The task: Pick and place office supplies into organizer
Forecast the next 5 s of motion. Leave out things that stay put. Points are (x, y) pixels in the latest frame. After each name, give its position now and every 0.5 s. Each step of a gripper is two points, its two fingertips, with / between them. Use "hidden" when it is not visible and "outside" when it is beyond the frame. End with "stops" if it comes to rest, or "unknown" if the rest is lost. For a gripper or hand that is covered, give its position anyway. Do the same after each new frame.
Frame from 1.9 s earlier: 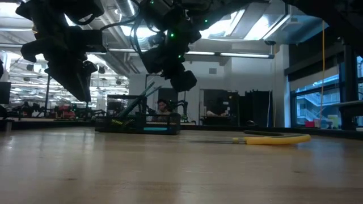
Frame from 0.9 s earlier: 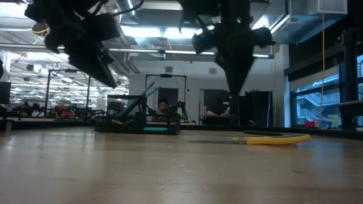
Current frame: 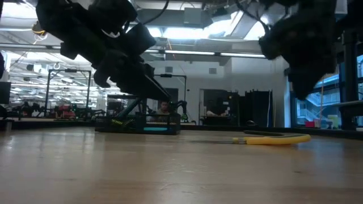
yellow-handled scissors: (264, 140) (264, 140) (264, 140) (264, 140) (264, 140) (269, 139) (269, 138) (268, 138) (240, 111) (214, 83) (194, 56)
robot's left gripper: (170, 98)/(167, 99) (169, 103)/(167, 104) (164, 109)/(162, 110) (160, 112)/(158, 112) (160, 112)/(157, 112) (159, 112)/(157, 113) (159, 112)/(157, 113) (159, 112)/(157, 113) (148, 113)/(143, 111) (112, 97)/(105, 93) (91, 92)/(85, 87)
robot's right gripper: (299, 96)/(302, 99) (305, 113)/(309, 115) (287, 108)/(293, 113) (289, 109)/(297, 115) (301, 131)/(309, 134) (302, 145)/(310, 145) (307, 149)/(311, 148) (307, 144)/(308, 144) (275, 112)/(277, 112) (244, 80)/(245, 80) (217, 51)/(218, 50)

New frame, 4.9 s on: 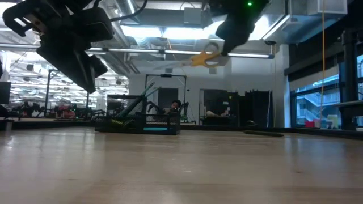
yellow-handled scissors: (199, 59) (176, 45) (158, 71) (150, 81) (148, 82) (148, 82) (144, 93) (135, 99) stops
robot's left gripper: (92, 91)/(85, 87) (75, 102)/(68, 98) (61, 108)/(55, 104) (62, 108)/(56, 104) (64, 108)/(58, 105) (64, 108)/(58, 105) (64, 108)/(58, 105) (64, 108)/(58, 105) (66, 108)/(60, 105) (80, 106)/(75, 104) (81, 105)/(76, 103)
robot's right gripper: (224, 57)/(225, 56) (195, 41)/(196, 39) (178, 64)/(179, 61) (170, 71)/(170, 68) (167, 71)/(167, 69) (167, 71)/(167, 69) (167, 72)/(167, 67) (170, 70)/(171, 65) (190, 67)/(191, 64) (228, 77)/(231, 76) (236, 89)/(244, 87)

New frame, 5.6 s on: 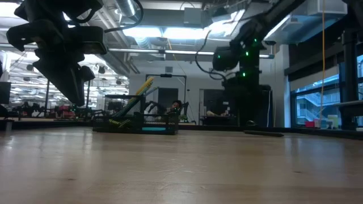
black pen: (264, 134) (264, 134) (264, 134) (264, 134) (265, 134) (260, 131) (230, 114) (190, 80) (162, 70) (133, 60) (124, 69)
robot's left gripper: (81, 105)/(77, 103) (81, 105)/(77, 103) (81, 105)/(77, 103) (81, 105)/(77, 103) (81, 105)/(77, 103) (81, 105)/(76, 103) (80, 105)/(76, 103) (78, 106)/(73, 103) (53, 108)/(46, 104) (48, 107)/(39, 103) (41, 106)/(30, 103)
robot's right gripper: (243, 119)/(253, 115) (242, 133)/(253, 130) (243, 138)/(251, 137) (244, 138)/(249, 138) (245, 138)/(248, 137) (239, 131)/(241, 131) (210, 108)/(211, 110) (168, 61)/(169, 64) (145, 18)/(146, 21) (130, 28)/(131, 30) (120, 56)/(122, 57)

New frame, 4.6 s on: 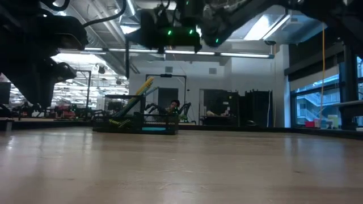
black pen: (127, 58) (123, 72) (119, 87) (118, 97) (120, 100) (122, 104) stops
robot's left gripper: (46, 106)/(37, 103) (41, 106)/(30, 103) (41, 106)/(30, 103) (41, 106)/(30, 103) (41, 106)/(30, 103) (39, 106)/(29, 102) (31, 105)/(20, 101) (72, 38)/(61, 29) (77, 4)/outside outside (80, 13)/(76, 8)
robot's right gripper: (126, 33)/(128, 35) (120, 61)/(122, 62) (119, 75)/(121, 76) (117, 76)/(119, 77) (115, 76)/(119, 78) (129, 62)/(133, 65) (170, 22)/(171, 27) (229, 15)/(227, 21) (259, 28)/(256, 34) (271, 47)/(269, 52) (278, 46)/(276, 49)

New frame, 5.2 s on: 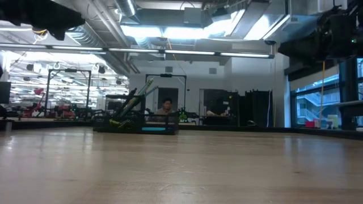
robot's left gripper: (83, 21)/(80, 17) (90, 42)/(87, 38) (94, 50)/(91, 47) stops
robot's right gripper: (280, 45)/(278, 49) (280, 52)/(278, 56) (280, 50)/(278, 54) (278, 60)/(276, 64) stops

